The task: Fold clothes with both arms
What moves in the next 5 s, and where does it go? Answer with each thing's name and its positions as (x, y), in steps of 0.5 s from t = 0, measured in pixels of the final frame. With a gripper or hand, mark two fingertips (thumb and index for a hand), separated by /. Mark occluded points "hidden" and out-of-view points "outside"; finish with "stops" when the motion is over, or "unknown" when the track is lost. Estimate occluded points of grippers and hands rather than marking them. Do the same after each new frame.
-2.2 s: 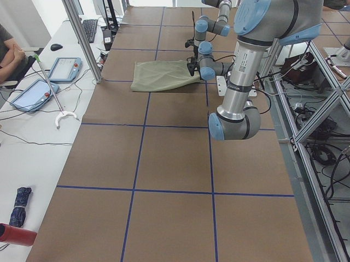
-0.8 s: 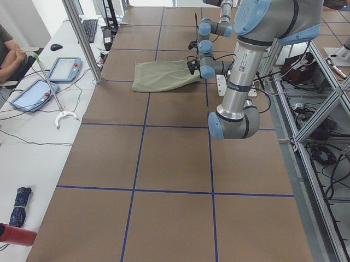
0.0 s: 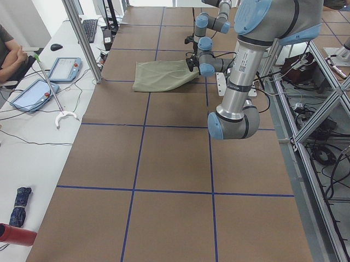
olive green garment: (164, 75) (162, 75) (159, 76) (157, 76) stops
human hand on the right: (24, 51)/(21, 46) (31, 51)/(30, 46) (42, 50)/(44, 46) (53, 50)/(57, 46) stops
robot's left gripper: (201, 74)/(200, 74) (201, 69)/(201, 68) (187, 69)/(186, 69) (166, 71)/(166, 70) (154, 73)/(154, 72) (141, 77)/(140, 73) (131, 82)/(127, 71) (124, 99)/(121, 86) (117, 126)/(119, 113) (121, 147)/(125, 132) (130, 155)/(137, 140)
robot's right gripper: (196, 65)/(196, 65) (191, 58)/(192, 58) (177, 56)/(177, 56) (161, 59)/(161, 59) (152, 62)/(153, 62) (145, 62)/(148, 61) (136, 58)/(144, 55) (137, 54)/(143, 50) (140, 33)/(142, 28) (151, 21)/(150, 16) (159, 16)/(157, 12)

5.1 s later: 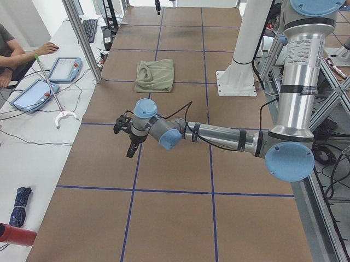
human hand on the right: (54, 50)/(59, 48) (54, 50)/(59, 48) (54, 50)/(59, 48) (54, 50)/(59, 48) (54, 50)/(59, 48) (54, 50)/(59, 48) (54, 50)/(60, 47) (54, 50)/(60, 47) (47, 50)/(52, 49) (28, 49)/(31, 52) (23, 49)/(23, 50)
robot's left gripper: (131, 156)/(138, 141) (132, 159)/(140, 144) (126, 164)/(134, 150) (131, 177)/(137, 161) (138, 177)/(145, 162) (143, 187)/(151, 170) (145, 189)/(153, 171) stops
robot's right gripper: (159, 15)/(158, 11) (163, 12)/(161, 8) (166, 12)/(164, 8) (168, 13)/(166, 9) (168, 11)/(167, 7) (170, 10)/(170, 6) (171, 11)/(171, 6) (174, 12)/(174, 7) (177, 10)/(176, 6) (175, 7)/(175, 3) (175, 7)/(175, 3)

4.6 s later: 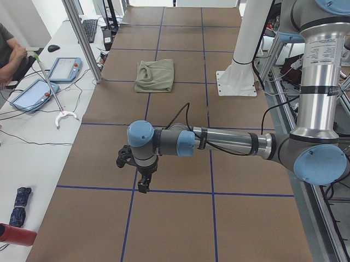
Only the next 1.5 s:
human hand on the right: (23, 49)/(26, 52) (22, 49)/(22, 49) (22, 49)/(18, 46) (23, 50)/(19, 46)

